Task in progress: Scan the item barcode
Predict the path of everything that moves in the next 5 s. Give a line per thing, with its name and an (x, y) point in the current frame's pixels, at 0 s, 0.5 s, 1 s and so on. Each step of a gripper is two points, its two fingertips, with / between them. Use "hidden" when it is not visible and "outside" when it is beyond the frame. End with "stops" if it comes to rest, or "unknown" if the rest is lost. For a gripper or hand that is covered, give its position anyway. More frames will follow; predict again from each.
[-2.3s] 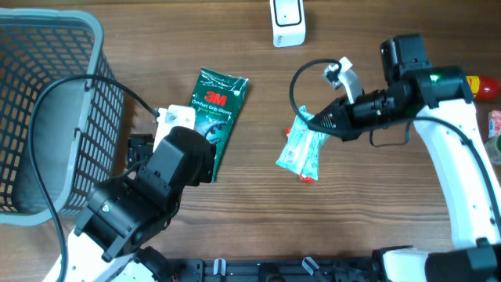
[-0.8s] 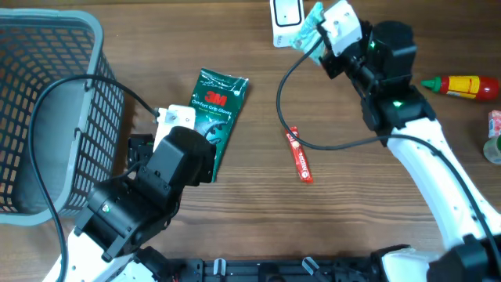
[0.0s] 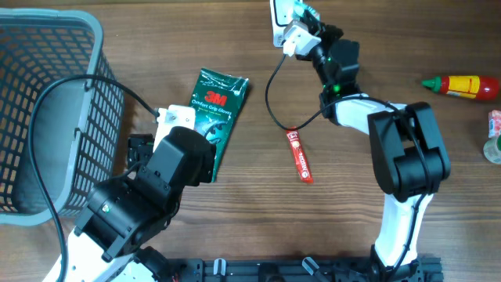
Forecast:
small light-teal packet: (304, 13) (294, 8) (298, 5) (332, 4) (415, 5) hidden (457, 64) hidden hidden (457, 64) (457, 64)
robot's right gripper: (301, 15)/(302, 14) (288, 0)/outside (282, 6)/(282, 5) outside (450, 14)/(451, 13) (472, 47)/(479, 50) (457, 43)/(490, 64) outside/(476, 25) (375, 25)/(394, 52) (290, 54)/(316, 73) (230, 93)/(253, 112)

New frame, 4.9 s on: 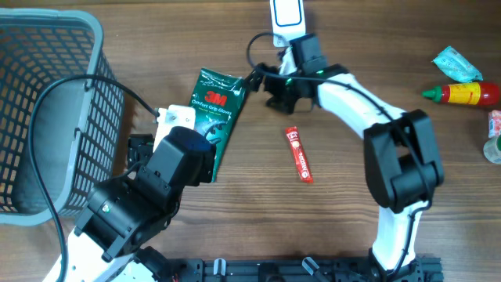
green 3M gloves package: (213, 124) (213, 124) (214, 124) (215, 123) (223, 123) (253, 120) (296, 126) (305, 136) (305, 146) (306, 159) (306, 171)
robot's right gripper: (239, 88)/(262, 106) (220, 91)/(244, 108) (227, 78)/(251, 89) (231, 98)/(232, 99) (262, 94)/(262, 94) (299, 96)/(299, 96) (338, 104)/(338, 105) (345, 139)/(345, 139) (326, 135)/(326, 135) (350, 121)/(349, 121) (350, 77)/(352, 107)

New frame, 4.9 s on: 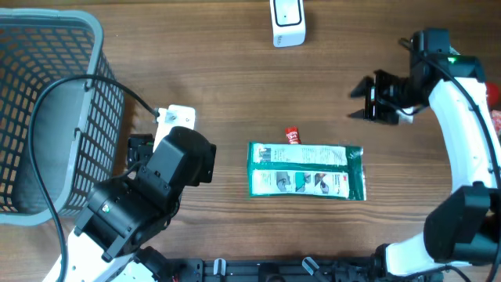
green 3M gloves package: (306, 171) (306, 174) (305, 175) (305, 175) (305, 174) (306, 168) (306, 149) (304, 139) (302, 139) (308, 138) (346, 136)
red Nescafe stick sachet: (299, 154) (299, 154) (299, 154) (299, 154) (299, 154) (300, 148) (298, 134) (295, 127) (289, 123) (282, 120) (282, 120)
robot's right gripper: (350, 96)/(350, 114) (339, 83)/(360, 115) (331, 104)/(366, 122) (284, 171)/(322, 174) (293, 197)/(316, 214) (289, 181)/(313, 205) (323, 128)/(343, 156) (318, 123)/(338, 150) (319, 137)/(319, 138) (325, 130)/(325, 130) (350, 143)/(350, 143)

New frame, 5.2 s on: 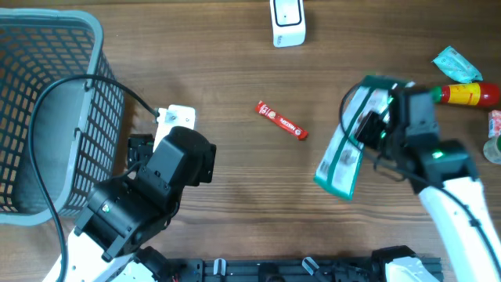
green 3M gloves package: (362, 136) (347, 125) (326, 124) (316, 117) (313, 103) (312, 99) (315, 96) (314, 90) (308, 83) (295, 73) (279, 53)
robot's left gripper: (151, 138)/(201, 145) (151, 138)/(201, 145) (151, 138)/(201, 145) (151, 138)/(201, 145) (154, 132)/(204, 140) (196, 85)/(245, 90) (241, 76)/(265, 67) (273, 87)/(287, 83) (291, 81)/(300, 81) (287, 73)/(288, 73) (273, 47)/(273, 47)
robot's right gripper: (368, 126)/(368, 126) (373, 124)/(374, 124) (332, 105)/(332, 105) (322, 98)/(323, 98) (325, 89)/(325, 89) (334, 85)/(334, 85) (335, 83)/(336, 83) (334, 76)/(334, 76) (329, 73)/(329, 73) (325, 71)/(336, 80) (320, 75)/(330, 69)

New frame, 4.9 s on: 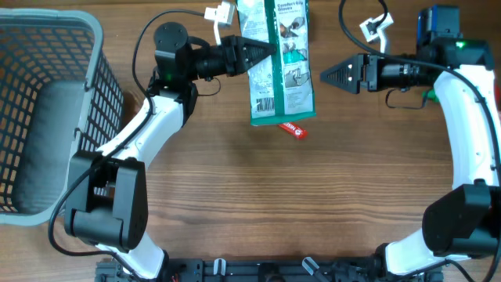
green 3M gloves package: (278, 53) (281, 53) (284, 53) (287, 53) (322, 74) (354, 91) (365, 80) (319, 56) (298, 64) (312, 83) (314, 98)
robot's left gripper: (273, 48)/(273, 48) (275, 47)/(275, 47) (280, 49)/(280, 49) (275, 53)/(280, 42) (249, 69)/(260, 55) (232, 125)/(263, 115) (203, 130)/(245, 130) (150, 150)/(198, 140) stops
robot's right gripper: (321, 76)/(335, 74) (313, 70)/(314, 60) (287, 69)/(287, 69) (289, 68)/(290, 68) (323, 89)/(324, 89) (352, 123)/(352, 123) (358, 105)/(358, 105) (320, 82)/(320, 82) (299, 91)/(299, 90) (311, 109)/(311, 108) (313, 124)/(313, 124)

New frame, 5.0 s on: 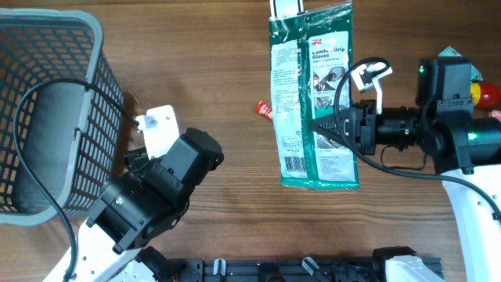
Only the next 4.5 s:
green 3M gloves package: (314, 98) (320, 56) (311, 19) (294, 8) (310, 7) (377, 18) (444, 38) (496, 82) hidden (486, 50)
robot's right gripper: (313, 124)/(313, 124) (323, 72)/(323, 71) (305, 13)/(306, 12) (287, 14)/(288, 14) (282, 9)/(283, 9) outside (459, 11)/(460, 11) outside (491, 80)/(499, 84) (488, 47)/outside

